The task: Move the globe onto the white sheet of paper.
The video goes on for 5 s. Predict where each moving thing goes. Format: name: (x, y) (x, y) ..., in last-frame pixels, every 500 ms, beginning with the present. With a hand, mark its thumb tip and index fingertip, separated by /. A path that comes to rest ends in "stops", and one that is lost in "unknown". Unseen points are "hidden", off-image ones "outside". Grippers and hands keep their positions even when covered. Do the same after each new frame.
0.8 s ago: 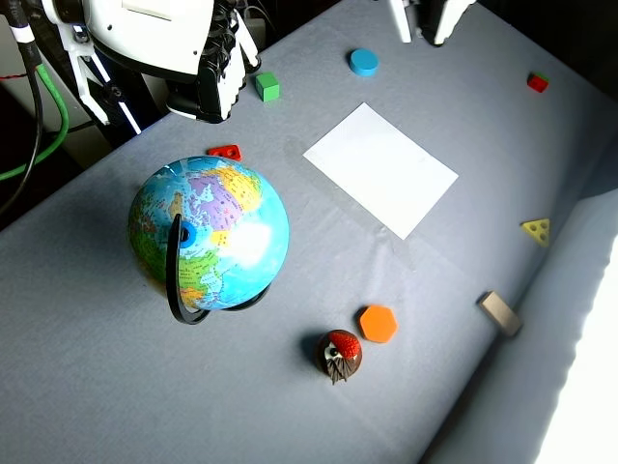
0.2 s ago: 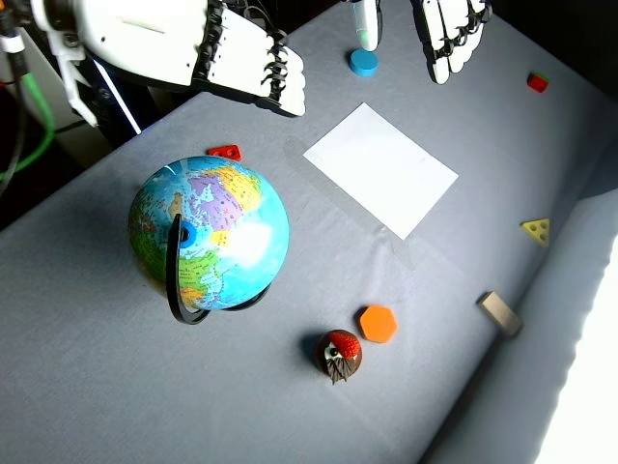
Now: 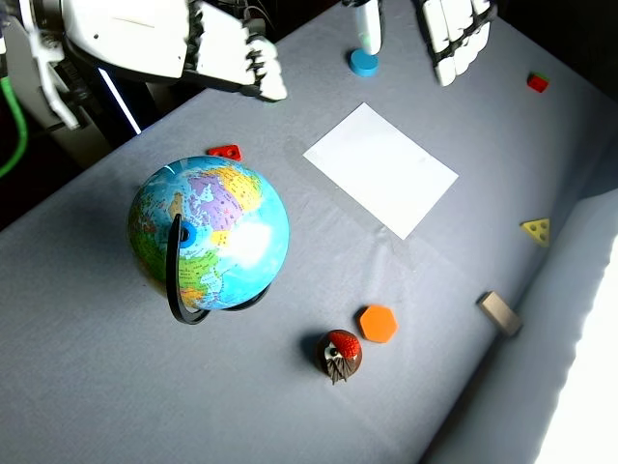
globe on black stand: (209, 237) (209, 237) (209, 237) (209, 237) (210, 237) (214, 235) (246, 219) (294, 183) (339, 154) (377, 126) (400, 109)
left white robot hand: (239, 24)/(273, 53) (145, 114)/(193, 153) (104, 159)/(172, 202) (80, 209)/(169, 246) (99, 243)/(192, 275) (126, 245)/(217, 278) (157, 232)/(245, 264) (204, 202)/(284, 232) (249, 178)/(320, 205) (290, 153)/(351, 180) (316, 138)/(371, 165)
right white robot hand: (373, 52)/(446, 83) (323, 77)/(399, 111) (305, 88)/(380, 123) (297, 95)/(372, 129) (299, 95)/(375, 129) (300, 95)/(377, 129) (300, 95)/(377, 129) (301, 95)/(377, 129) (301, 95)/(375, 128) stops

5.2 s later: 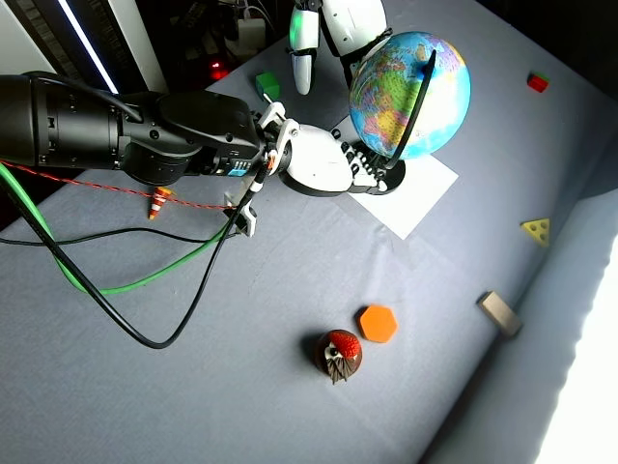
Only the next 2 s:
left white robot hand: (323, 135)/(377, 162) (311, 137)/(372, 172) (238, 147)/(318, 189) (206, 150)/(283, 209) (211, 133)/(273, 217)
right white robot hand: (303, 93)/(372, 124) (301, 92)/(370, 123) (270, 86)/(336, 118) (225, 81)/(300, 116) (224, 78)/(305, 116)

